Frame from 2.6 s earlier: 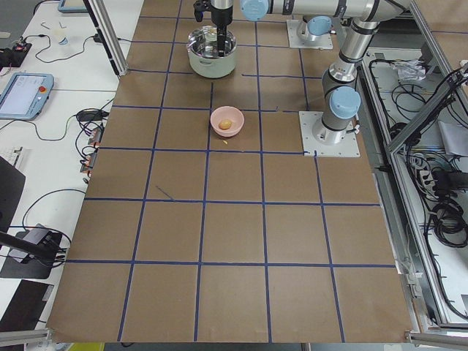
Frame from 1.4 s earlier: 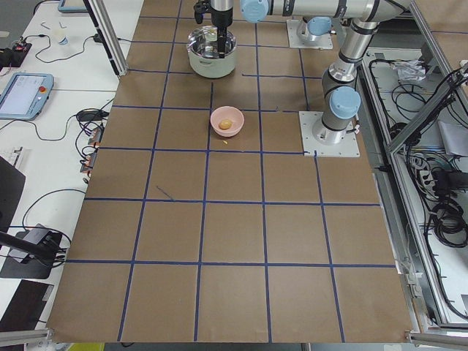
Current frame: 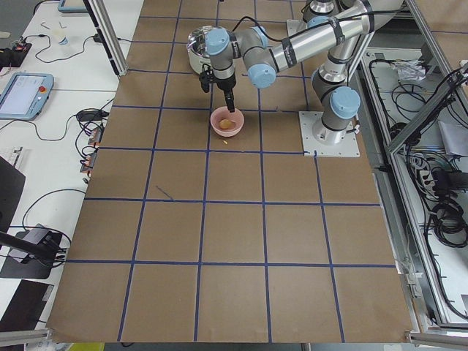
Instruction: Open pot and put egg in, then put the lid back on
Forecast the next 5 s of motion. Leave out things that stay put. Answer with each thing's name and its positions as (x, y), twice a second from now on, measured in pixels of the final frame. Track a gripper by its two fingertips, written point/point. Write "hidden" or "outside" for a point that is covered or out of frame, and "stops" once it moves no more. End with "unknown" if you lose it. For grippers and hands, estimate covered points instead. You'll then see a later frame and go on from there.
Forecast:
robot's left gripper: (232, 112)/(230, 97) (229, 122)/(227, 107) (229, 126)/(228, 111) (230, 127)/(229, 112) (230, 129)/(229, 114) (231, 130)/(230, 115) (232, 132)/(231, 117) (233, 132)/(231, 118) (230, 132)/(228, 118) (227, 133)/(226, 119) (226, 133)/(225, 119)
robot's right gripper: (222, 3)/outside (222, 3)/outside (222, 3)/outside (222, 3)/outside (222, 3)/outside (222, 3)/outside (222, 3)/outside (220, 2)/outside (213, 13)/(216, 6) (210, 32)/(213, 23) (210, 37)/(212, 28)

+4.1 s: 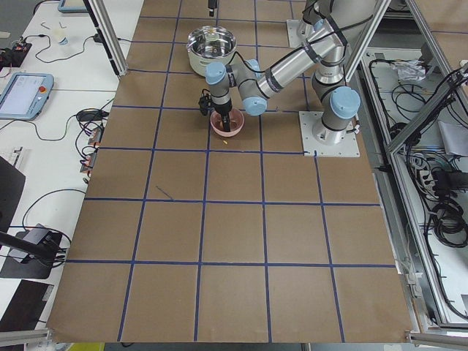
brown egg: (225, 124) (225, 125) (224, 125) (224, 125) (224, 125) (223, 125) (222, 125) (219, 121) (212, 103) (205, 85) (204, 59)
glass pot lid: (211, 40) (211, 40) (211, 40) (211, 39) (211, 38) (211, 29) (213, 18) (214, 9) hidden hidden hidden
robot's left gripper: (229, 132)/(227, 118) (227, 133)/(226, 119) (226, 133)/(224, 119) (225, 134)/(222, 121) (226, 134)/(222, 122) (225, 132)/(223, 125) (225, 132)/(223, 125) (220, 129)/(219, 121) (219, 119)/(217, 112) (205, 92)/(205, 85) (196, 61)/(198, 55)
robot's right gripper: (212, 18)/(215, 10) (210, 34)/(213, 25) (211, 37)/(212, 28) (213, 40)/(214, 31) (212, 38)/(213, 33) (208, 25)/(210, 20) (210, 8)/(211, 3) (215, 4)/outside outside outside outside

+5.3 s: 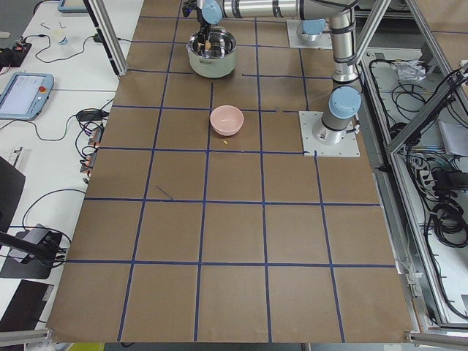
brown egg: (205, 45) (209, 47) (213, 49) (215, 50) hidden hidden hidden hidden hidden hidden hidden
glass pot lid: hidden hidden hidden hidden hidden (215, 11) (215, 16) (214, 25) (214, 34) (213, 38) (213, 38)
robot's left gripper: (202, 50)/(205, 45) (210, 48)/(213, 43) (211, 53)/(215, 49) (212, 54)/(217, 48) (216, 38)/(222, 29) (229, 38)/(232, 27) (219, 51)/(222, 39) (216, 53)/(218, 40) stops
robot's right gripper: outside outside outside outside outside outside (215, 20)/(216, 15) (214, 32)/(215, 27) stops

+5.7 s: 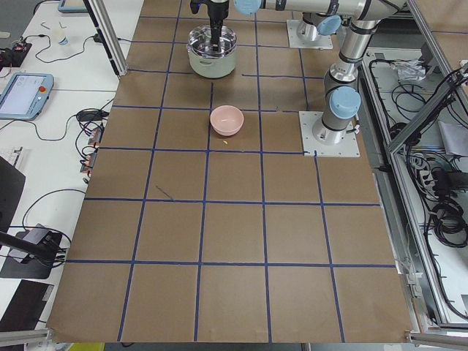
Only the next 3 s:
robot's right gripper: (214, 36)/(214, 31) (212, 36)/(213, 30) (211, 34)/(211, 28) (207, 20)/(210, 11) (215, 7)/outside (219, 7)/outside (220, 9)/outside

